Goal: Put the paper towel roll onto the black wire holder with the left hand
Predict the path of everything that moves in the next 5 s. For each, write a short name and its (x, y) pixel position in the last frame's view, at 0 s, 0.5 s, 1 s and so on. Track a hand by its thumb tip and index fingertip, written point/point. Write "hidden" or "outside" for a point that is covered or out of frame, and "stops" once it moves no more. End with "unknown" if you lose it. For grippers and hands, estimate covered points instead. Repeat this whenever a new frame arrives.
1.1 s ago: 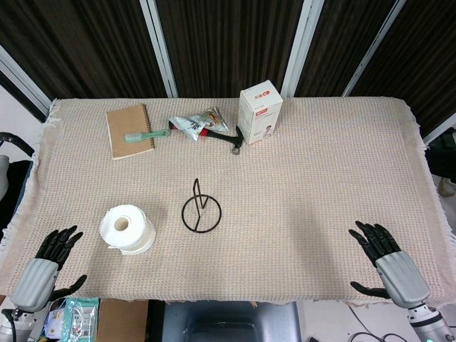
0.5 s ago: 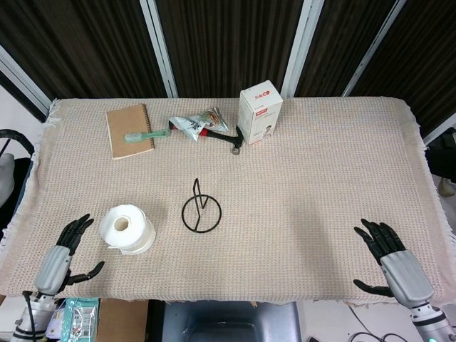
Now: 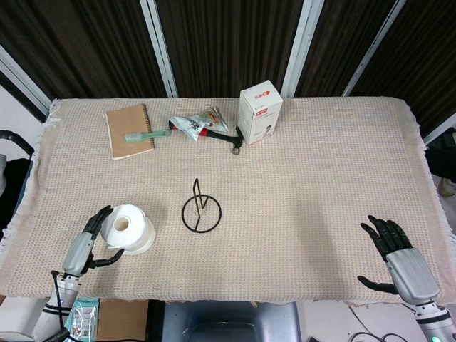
white paper towel roll: (128, 229) (130, 227) (128, 225) (108, 192) (134, 162) (178, 172) (192, 178) (196, 185) (195, 191) (202, 209) (202, 209)
left robot hand: (123, 250)/(113, 209) (132, 241)/(119, 203) (130, 234)/(120, 202) (108, 209)/(92, 176) (133, 186)/(116, 143) (178, 194)/(171, 152) (194, 200)/(191, 158) (198, 202)/(196, 162) (193, 199)/(186, 152) (171, 213)/(166, 168) (90, 256)/(91, 221)
right robot hand: (358, 278)/(361, 224) (359, 277)/(362, 224) (359, 278)/(361, 225) (358, 281)/(360, 227) (360, 280)/(362, 227) (363, 279)/(368, 225) (364, 279)/(369, 225) (364, 279)/(369, 225) (364, 279)/(369, 225) (363, 281)/(368, 226) (354, 285)/(353, 232)

